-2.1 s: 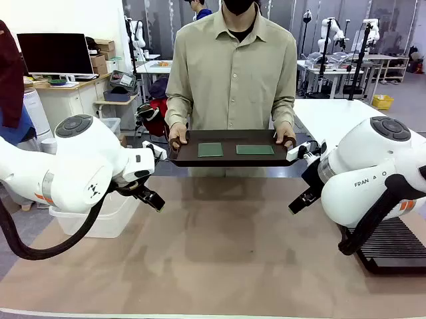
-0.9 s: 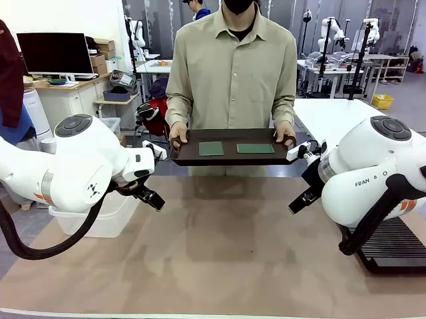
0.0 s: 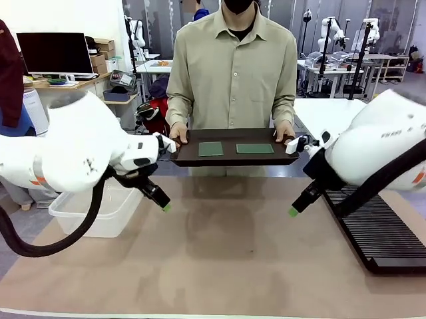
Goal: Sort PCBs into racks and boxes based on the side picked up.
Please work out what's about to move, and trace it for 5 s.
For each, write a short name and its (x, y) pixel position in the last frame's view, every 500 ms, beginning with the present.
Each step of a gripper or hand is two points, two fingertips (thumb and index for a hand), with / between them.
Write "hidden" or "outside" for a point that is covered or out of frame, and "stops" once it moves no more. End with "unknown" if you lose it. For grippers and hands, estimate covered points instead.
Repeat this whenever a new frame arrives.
robot's left gripper: (168, 212)/(149, 196) (164, 185)/(158, 169) (152, 161)/(145, 143) (154, 163)/(148, 145) (141, 156)/(136, 141) (132, 133)/(125, 118) (129, 127)/(119, 113) (129, 127)/(119, 112) (129, 127)/(119, 113) (128, 122)/(118, 107) (129, 124)/(120, 109)
robot's right gripper: (307, 200)/(291, 215) (315, 172)/(304, 186) (335, 133)/(323, 146) (333, 134)/(322, 147) (349, 109)/(342, 126) (356, 101)/(348, 116) (362, 92)/(353, 105) stops

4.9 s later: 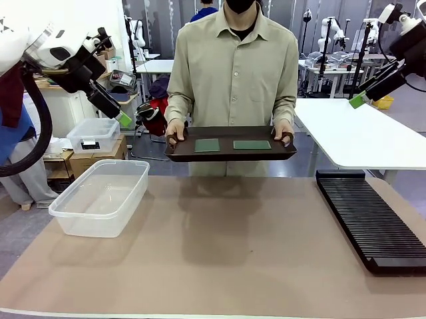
green circuit board: (207, 146) (210, 140) (210, 141) (202, 126) (180, 90) (174, 92) (173, 108) (174, 119) (174, 121) (174, 119) (174, 117)
green circuit board: (252, 145) (256, 141) (251, 140) (250, 141) (245, 139) (244, 137) (247, 145) (251, 150) (253, 151) (255, 148) (256, 146)
dark brown tray: (230, 144) (234, 140) (230, 140) (228, 141) (222, 139) (222, 137) (226, 144) (229, 148) (230, 149) (232, 148) (234, 146)
hand on the left: (182, 140)/(173, 144) (205, 124)/(176, 129) (212, 134)/(194, 138) (201, 121)/(192, 124) (178, 83)/(185, 96) (174, 84)/(183, 96) (178, 102)/(179, 113) (181, 111)/(178, 121) (181, 113)/(178, 123) (181, 112)/(178, 121) (182, 110)/(178, 120)
hand on the right: (277, 139)/(286, 142) (278, 136)/(288, 138) (274, 132)/(284, 136) (274, 133)/(284, 137) (270, 132)/(280, 136) (266, 130)/(277, 134) (271, 138)/(281, 141) (276, 142)/(286, 146) (278, 143)/(289, 147) (280, 141)/(290, 144) (280, 139)/(291, 142)
robot's left gripper: (129, 125)/(120, 110) (129, 123)/(120, 108) (129, 123)/(120, 108) (129, 123)/(120, 108) (129, 123)/(120, 108) (129, 123)/(120, 108) (129, 123)/(120, 108) (129, 123)/(120, 108) (131, 122)/(118, 117) (143, 103)/(129, 118) (144, 104)/(130, 121)

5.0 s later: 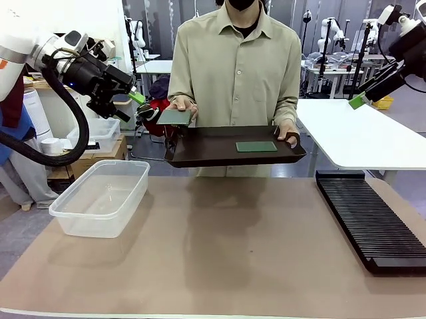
green circuit board: (174, 117) (175, 117) (173, 116) (170, 115) (169, 113) (167, 107) (163, 105) (162, 108) stops
hand on the left: (182, 110)/(178, 120) (183, 110)/(179, 120) (181, 109)/(179, 119) (179, 108)/(180, 118) (178, 106)/(179, 116) (177, 103)/(177, 113) (174, 100)/(175, 112) (174, 102)/(175, 114) stops
robot's left gripper: (144, 104)/(130, 121) (151, 98)/(142, 125) (159, 85)/(155, 116) (164, 90)/(160, 118) (167, 96)/(167, 111) (165, 101)/(166, 105) (166, 109)/(166, 110) (165, 113)/(165, 113) stops

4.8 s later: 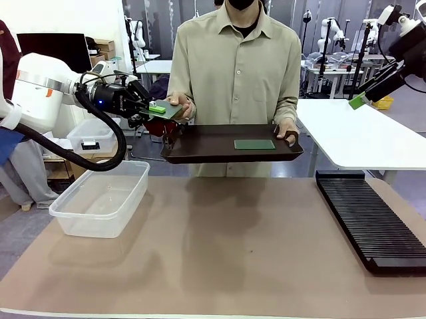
green circuit board: (162, 109) (162, 109) (162, 109) (147, 120) (132, 131) (118, 142) (116, 158) (114, 175) (113, 185) (114, 188) (115, 196)
hand on the left: (174, 104)/(175, 115) (179, 100)/(172, 120) (171, 139)/(166, 145) (175, 139)/(170, 144) (179, 139)/(173, 144) (182, 139)/(177, 144) stops
robot's left gripper: (166, 114)/(166, 114) (166, 114)/(166, 114) (166, 114)/(166, 114) (166, 114)/(166, 114) (153, 122)/(153, 123) (119, 149)/(119, 149) (114, 181)/(113, 181) (113, 194)/(113, 194) (114, 195)/(113, 195) (115, 198)/(114, 198) (116, 206)/(115, 207)

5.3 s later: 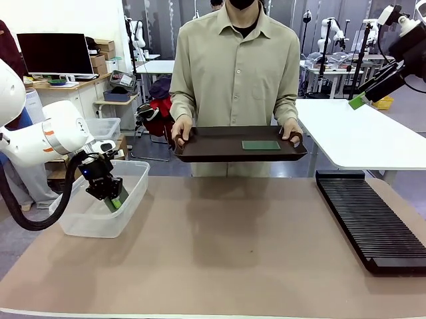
robot's left gripper: (120, 208)/(114, 209) (120, 202)/(103, 205) (117, 190)/(96, 192) (119, 185)/(98, 186) (119, 186)/(98, 187) (109, 172)/(91, 169) (93, 143)/(81, 139) (88, 134)/(78, 130) (90, 128)/(80, 124) (96, 101)/(88, 96) (103, 94)/(100, 88)

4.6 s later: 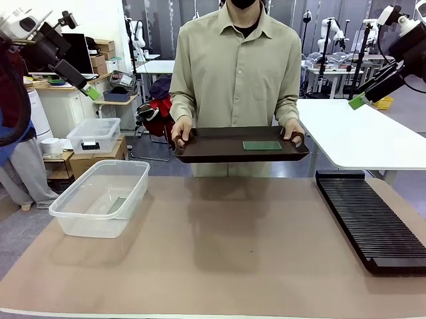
green circuit board: (262, 146) (262, 146) (262, 146) (263, 145) (264, 139) (263, 138) (254, 113) (268, 110) (289, 113) (301, 119) (306, 123)
dark brown tray: (241, 144) (241, 145) (241, 145) (241, 144) (243, 139) (241, 139) (239, 142) (225, 143) (207, 144) (209, 145) (218, 146)
hand on the left: (186, 140)/(180, 144) (185, 140)/(181, 145) (185, 140)/(181, 145) (184, 139)/(181, 145) (187, 136)/(184, 142) (184, 136)/(181, 141) (184, 137)/(180, 142) (172, 137)/(167, 142) (156, 137)/(151, 142) (159, 138)/(153, 142) (167, 139)/(162, 143)
hand on the right: (286, 139)/(296, 142) (286, 139)/(296, 142) (286, 140)/(296, 142) (287, 138)/(299, 140) (264, 134)/(269, 141) (257, 134)/(265, 142) (256, 108)/(261, 112) (270, 104)/(272, 110) (288, 108)/(287, 116) (299, 114)/(298, 123) (304, 118)/(303, 127)
robot's left gripper: (97, 98)/(90, 94) (104, 94)/(102, 87) (104, 90)/(102, 83) stops

